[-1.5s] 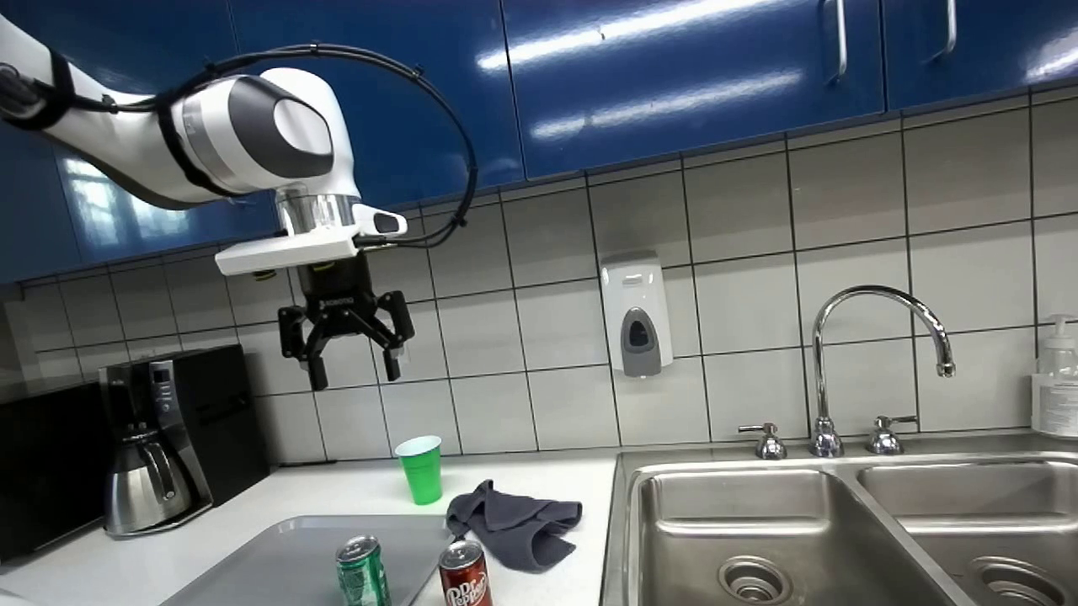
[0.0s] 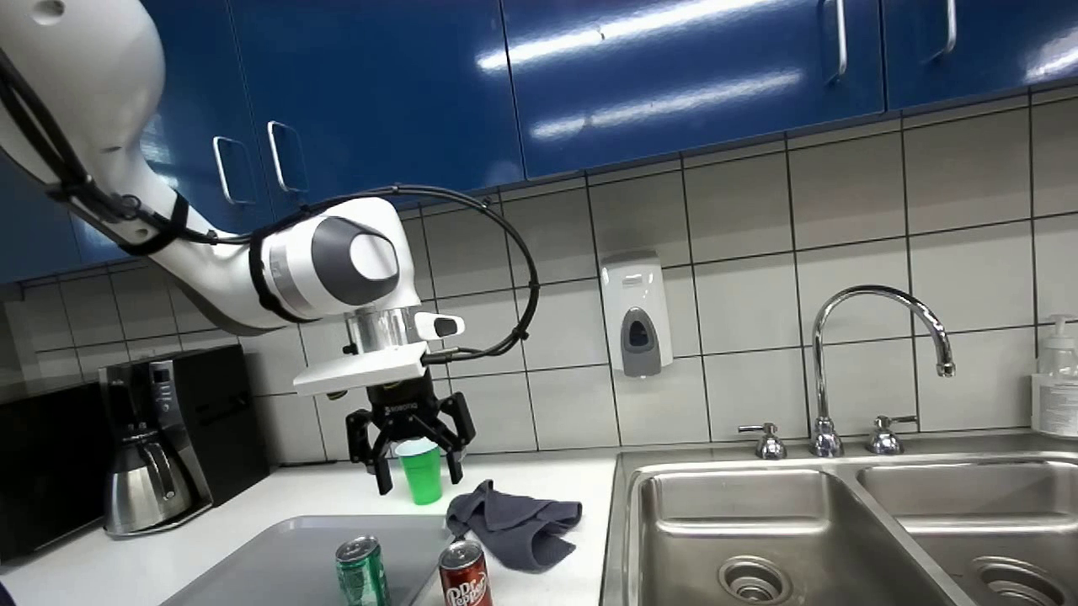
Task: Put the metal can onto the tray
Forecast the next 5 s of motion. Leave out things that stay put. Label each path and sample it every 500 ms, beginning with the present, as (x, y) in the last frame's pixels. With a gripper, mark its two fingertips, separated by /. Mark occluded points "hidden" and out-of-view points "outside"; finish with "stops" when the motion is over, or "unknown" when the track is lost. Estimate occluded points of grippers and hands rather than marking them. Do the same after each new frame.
red Dr Pepper can: (467, 586) (467, 586) (467, 586) (467, 586) (467, 586) (467, 586) (467, 586) (467, 585) (467, 579) (465, 570) (437, 539)
gripper: (457, 480)/(390, 492) (463, 509)/(397, 521) (475, 520)/(410, 532) (480, 537)/(416, 546) (488, 550)/(424, 558) (494, 563)/(431, 571) (500, 575)/(436, 584) (502, 584)/(441, 593) (494, 593)/(451, 599) (492, 573)/(450, 580) (475, 519)/(435, 527)

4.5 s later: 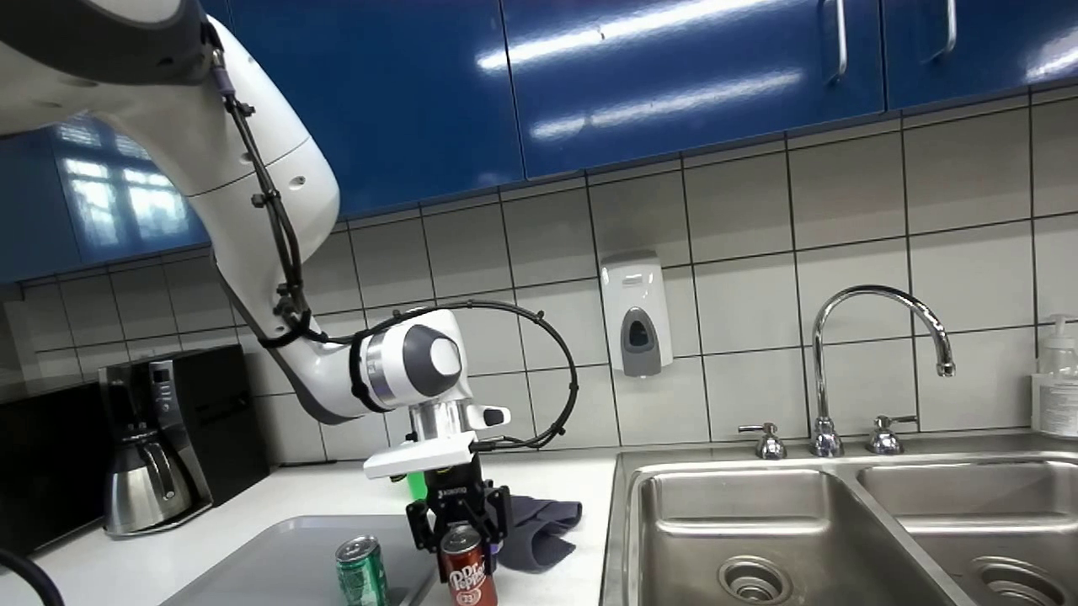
red Dr Pepper can: (467, 572) (439, 541) (412, 509) (385, 490) (359, 478) (325, 486) (312, 504) (309, 522) (318, 521) (319, 526) (321, 538)
gripper: (492, 577)/(450, 583) (477, 521)/(437, 529) (439, 500)/(399, 509) (414, 484)/(376, 494) (383, 478)/(345, 488) (348, 482)/(309, 492) (331, 512)/(289, 524) (334, 518)/(291, 530) (343, 515)/(301, 530) (343, 521)/(302, 535) (347, 536)/(305, 553)

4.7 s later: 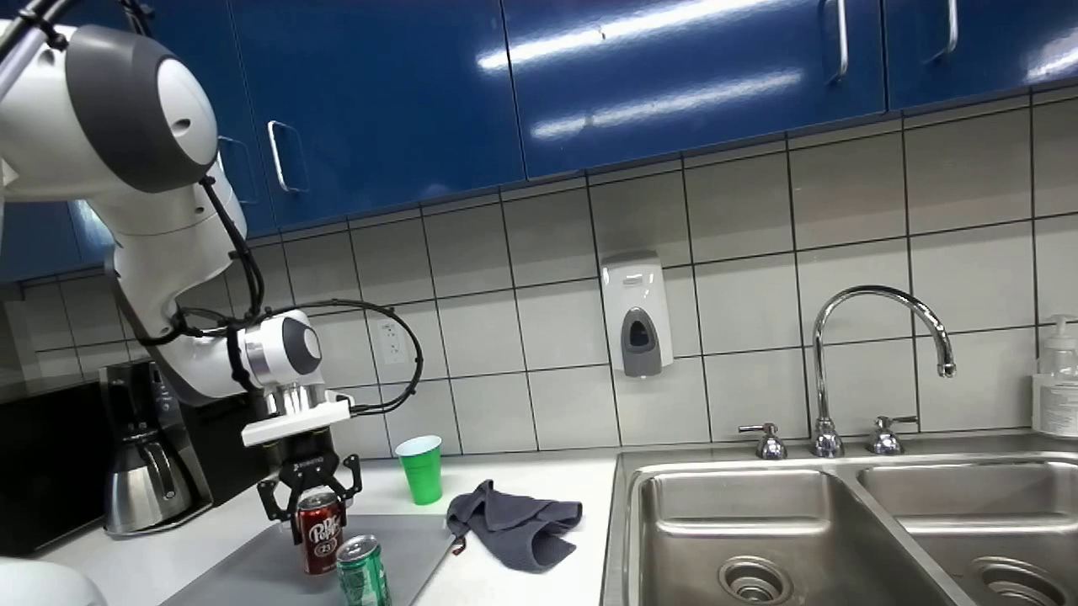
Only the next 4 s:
red Dr Pepper can: (320, 532) (322, 542) (324, 549) (328, 554) stops
gripper: (345, 527)/(303, 543) (348, 540)/(306, 557) (349, 541)/(307, 559) (354, 537)/(303, 559) (358, 530)/(298, 556) (357, 512)/(299, 537) (348, 480)/(289, 505) (332, 462)/(268, 488) (321, 450)/(252, 481)

